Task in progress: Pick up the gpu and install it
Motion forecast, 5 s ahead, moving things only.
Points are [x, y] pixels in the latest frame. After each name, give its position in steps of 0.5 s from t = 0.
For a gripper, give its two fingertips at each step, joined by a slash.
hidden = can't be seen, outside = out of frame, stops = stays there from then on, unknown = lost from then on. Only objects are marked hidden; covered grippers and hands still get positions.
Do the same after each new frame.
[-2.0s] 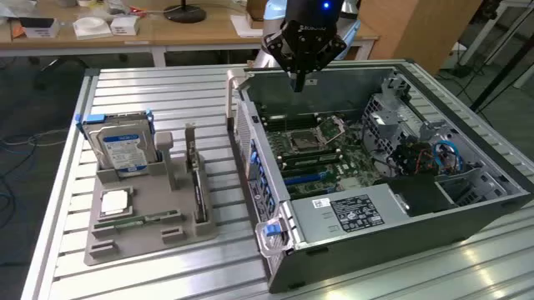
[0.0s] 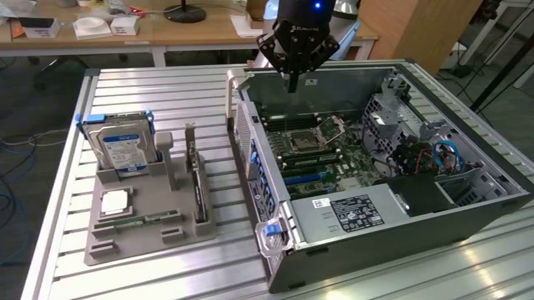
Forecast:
gripper: [289, 90]/[289, 90] [286, 90]/[286, 90] [282, 91]/[281, 91] [278, 91]/[278, 91] [274, 92]/[274, 92] [271, 92]/[271, 92] [268, 92]/[268, 92] [264, 93]/[264, 93] [260, 93]/[260, 93] [257, 94]/[257, 94] [253, 94]/[252, 94]

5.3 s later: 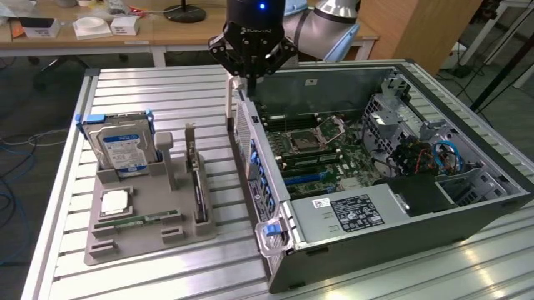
gripper: [250, 94]/[250, 94] [244, 95]/[244, 95] [238, 96]/[238, 96] [232, 97]/[231, 97] [224, 98]/[224, 98] [217, 98]/[217, 99] [209, 100]/[209, 100] [201, 101]/[201, 101] [194, 102]/[193, 102] stops

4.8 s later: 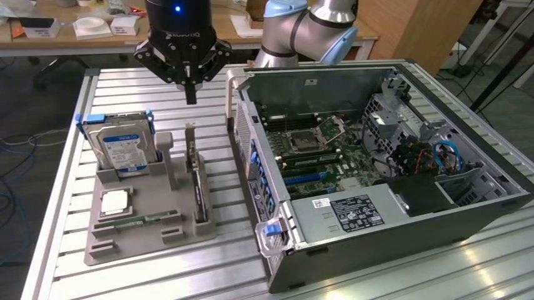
gripper: [192, 102]/[191, 102] [191, 102]/[191, 102] [193, 102]/[189, 102] [199, 102]/[183, 102] [203, 101]/[179, 102] [203, 101]/[179, 102] [203, 101]/[179, 102] [203, 101]/[179, 102] [204, 104]/[179, 105] [205, 109]/[180, 110] [205, 111]/[180, 113]

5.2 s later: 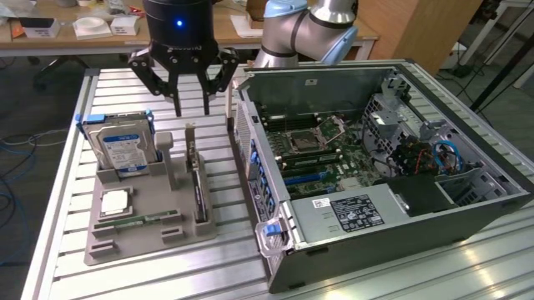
gripper: [205, 112]/[180, 114] [205, 114]/[180, 116] [205, 116]/[181, 117] [206, 117]/[181, 119] [206, 119]/[181, 120] [206, 121]/[181, 122] [206, 124]/[182, 125] [206, 126]/[182, 128] [207, 129]/[183, 131] [207, 132]/[183, 134] [208, 136]/[184, 138]

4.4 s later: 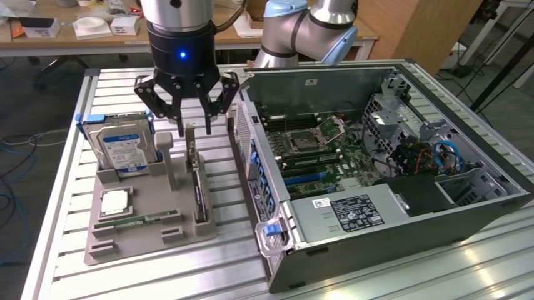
gripper: [207, 132]/[183, 133] [208, 136]/[184, 137] [208, 139]/[184, 141] [208, 142]/[184, 144] [209, 144]/[185, 146] [209, 146]/[185, 148] [209, 148]/[185, 150] [209, 151]/[186, 154] [210, 154]/[186, 157] [209, 157]/[186, 159] [208, 159]/[185, 162]

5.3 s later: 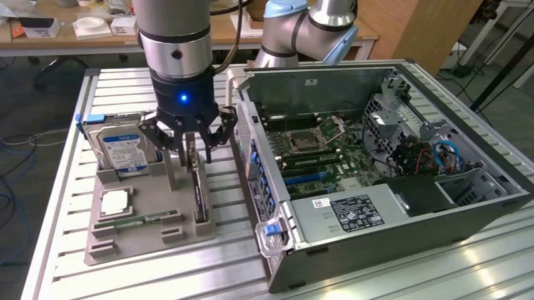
gripper: [208, 161]/[185, 163] [208, 162]/[185, 165] [208, 164]/[185, 167] [208, 167]/[186, 169] [208, 169]/[186, 172] [208, 172]/[186, 174] [208, 174]/[187, 176] [209, 176]/[187, 179] [209, 178]/[187, 181] [209, 181]/[188, 183] [209, 183]/[188, 185]

